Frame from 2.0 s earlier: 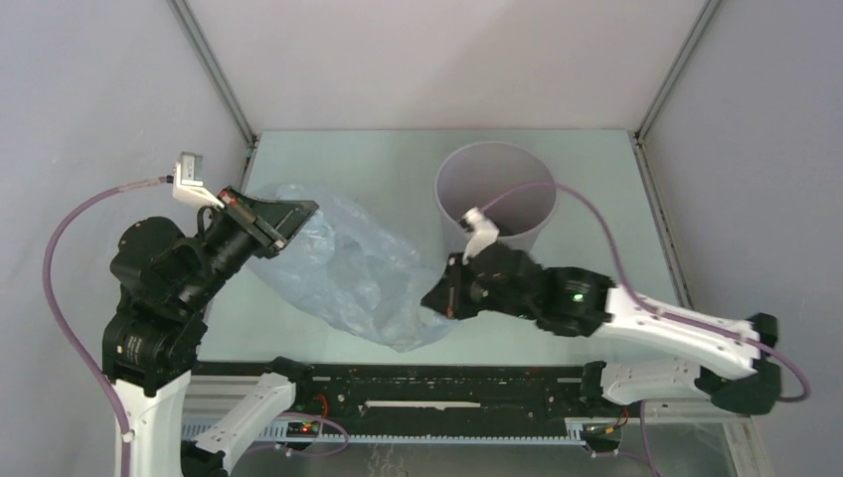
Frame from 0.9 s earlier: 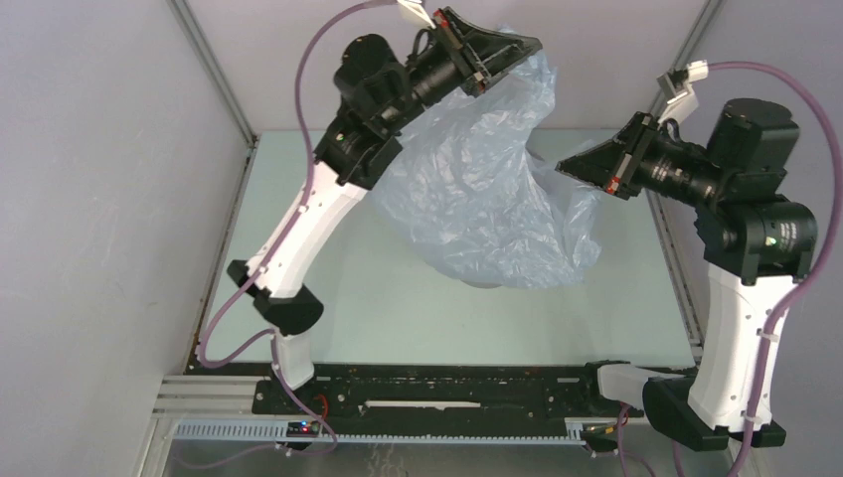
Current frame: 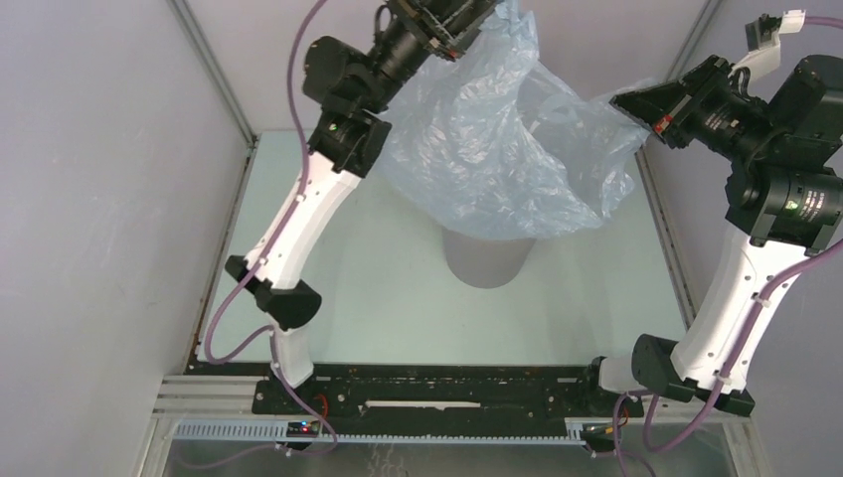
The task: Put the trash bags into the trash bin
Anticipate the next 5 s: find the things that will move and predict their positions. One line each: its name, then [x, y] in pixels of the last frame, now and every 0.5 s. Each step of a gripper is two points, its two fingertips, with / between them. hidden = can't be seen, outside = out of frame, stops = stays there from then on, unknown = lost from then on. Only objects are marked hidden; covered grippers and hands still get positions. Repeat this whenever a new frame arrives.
translucent blue trash bag: [501, 137] [519, 153] [501, 163] [497, 163] [501, 162] [508, 164] [499, 168] [498, 167] [492, 174] [500, 172] [488, 174]
robot's left gripper: outside [535, 65]/[535, 65] [525, 107]/[525, 107] [525, 98]/[525, 98] [501, 92]/[501, 92] [489, 91]/[489, 91] [469, 95]/[469, 95] [462, 94]/[462, 94] [474, 101]/[474, 101] stops
robot's right gripper: [615, 99]/[615, 99] [607, 134]/[607, 134] [572, 148]/[573, 149] [604, 121]/[630, 138] [561, 101]/[595, 113] [600, 96]/[633, 100] [487, 149]/[507, 154] [476, 156]/[498, 161] [471, 190]/[489, 193] [529, 184]/[545, 189] [452, 191]/[473, 193]

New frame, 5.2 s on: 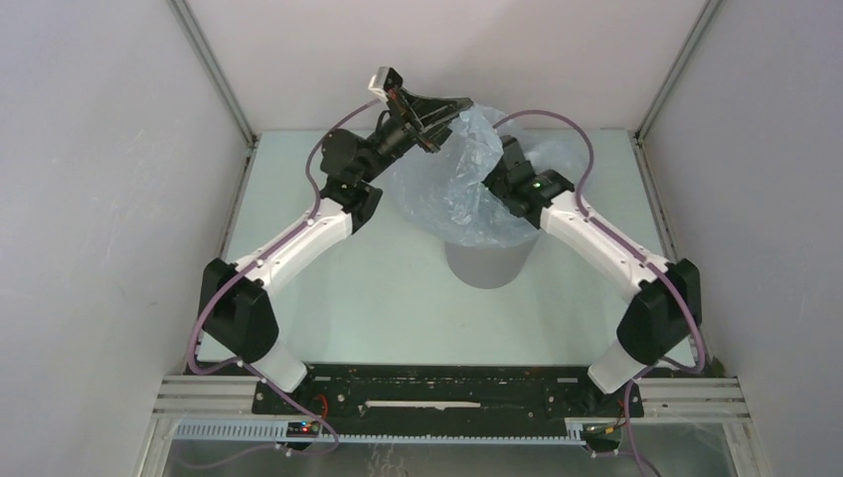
robot's left gripper: [472, 100]/[472, 100] [479, 110]/[479, 110] [455, 152]/[455, 152] [433, 156]/[433, 156] [455, 173]/[455, 173] [453, 170]/[453, 170] [453, 170]/[453, 170] [429, 180]/[429, 180] [415, 179]/[415, 179] [415, 180]/[415, 180] [408, 189]/[419, 186]
robot's right gripper: [452, 207]/[468, 210] [494, 217]/[504, 219] [498, 208]/[509, 210] [478, 219]/[500, 220] [476, 191]/[506, 194] [445, 199]/[472, 205] [455, 198]/[455, 198] [475, 230]/[475, 230] [469, 233]/[478, 232] [475, 194]/[510, 193] [484, 151]/[517, 150]

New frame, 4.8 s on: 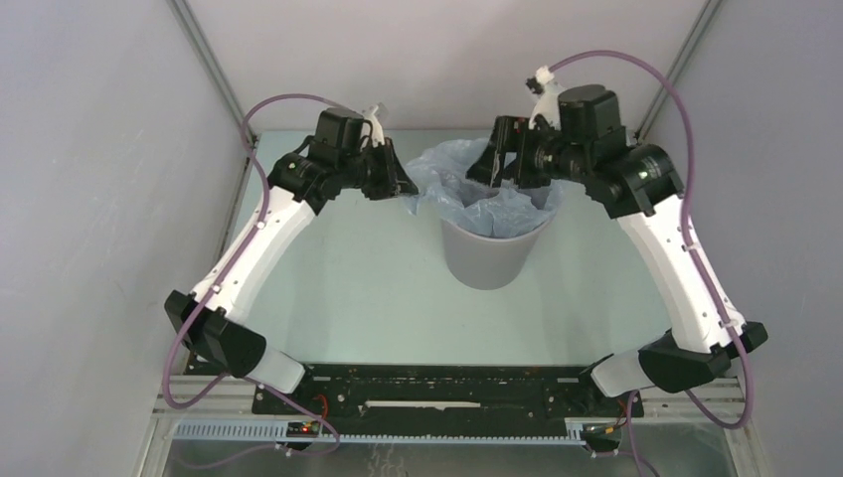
robot's left gripper: [415, 190]/[416, 190] [393, 182]/[418, 172] [412, 205]/[425, 191] [421, 196]/[421, 196] [406, 229]/[406, 229] [398, 243]/[398, 243] [390, 245]/[401, 241] [390, 252]/[405, 220] [428, 259]/[426, 226] [424, 234]/[423, 226] [407, 224]/[407, 224]
robot's right gripper: [469, 174]/[502, 173] [520, 162]/[559, 157] [510, 173]/[548, 159] [534, 167]/[541, 166] [579, 198]/[579, 198] [600, 219]/[600, 219] [593, 216]/[609, 229] [554, 210]/[574, 234] [557, 205]/[564, 216] [563, 213]/[563, 213] [567, 220]/[567, 220]

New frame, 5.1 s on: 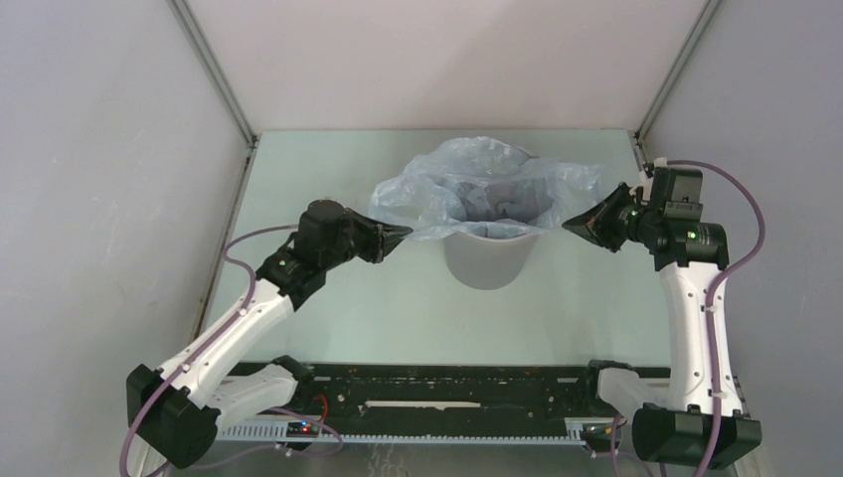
robot's left gripper: [409, 229]/[409, 229] [407, 223]/[407, 223] [411, 200]/[411, 200] [410, 229]/[421, 215] [410, 267]/[422, 226] [423, 247]/[426, 217] [423, 240]/[423, 238] [416, 227]/[416, 227] [405, 236]/[419, 223] [347, 228]/[381, 226] [359, 171]/[393, 184]
robot's right gripper: [567, 224]/[567, 224] [574, 231]/[574, 231] [569, 225]/[569, 225] [562, 231]/[568, 241] [540, 229]/[547, 258] [542, 241]/[542, 244] [543, 254]/[543, 254] [542, 244]/[542, 244] [550, 236]/[562, 248] [564, 226]/[594, 226] [544, 182]/[572, 152]

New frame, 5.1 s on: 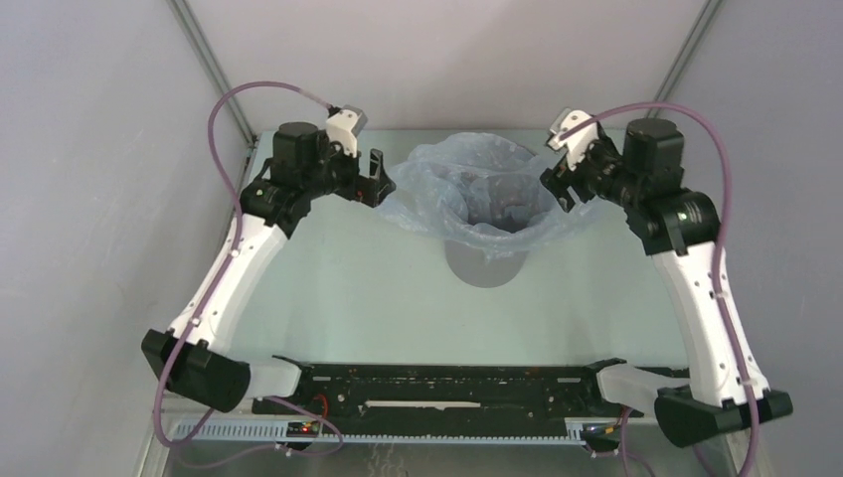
robot's left gripper: [361, 171]/[394, 185] [392, 165]/[409, 173] [402, 166]/[407, 168] [414, 161]/[414, 161] [427, 167]/[427, 167] [428, 152]/[428, 152] [430, 167]/[430, 167] [426, 191]/[426, 191] [400, 204]/[417, 189] [380, 221]/[404, 201] [414, 239]/[416, 237]
robot's right gripper: [543, 181]/[568, 149] [544, 184]/[558, 153] [552, 157]/[552, 157] [548, 143]/[548, 143] [552, 153]/[552, 153] [541, 162]/[541, 162] [537, 178]/[537, 178] [536, 198]/[536, 198] [546, 184]/[565, 204] [564, 209]/[588, 230] [561, 244]/[562, 244]

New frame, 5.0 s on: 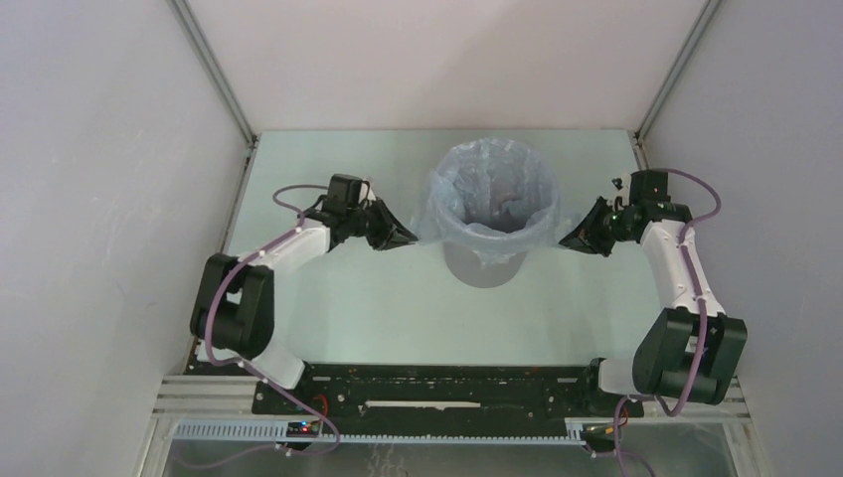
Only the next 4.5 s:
robot's left gripper: [416, 240]/[416, 240] [429, 255]/[429, 255] [425, 262]/[425, 262] [420, 251]/[420, 251] [421, 251]/[421, 251] stops
robot's right gripper: [561, 244]/[561, 244] [548, 252]/[548, 252] [542, 259]/[542, 259] [537, 266]/[547, 272] [572, 184]/[602, 199] [479, 200]/[510, 197] [472, 228]/[503, 225] [469, 218]/[500, 215] [478, 212]/[491, 211] [474, 231]/[486, 231]

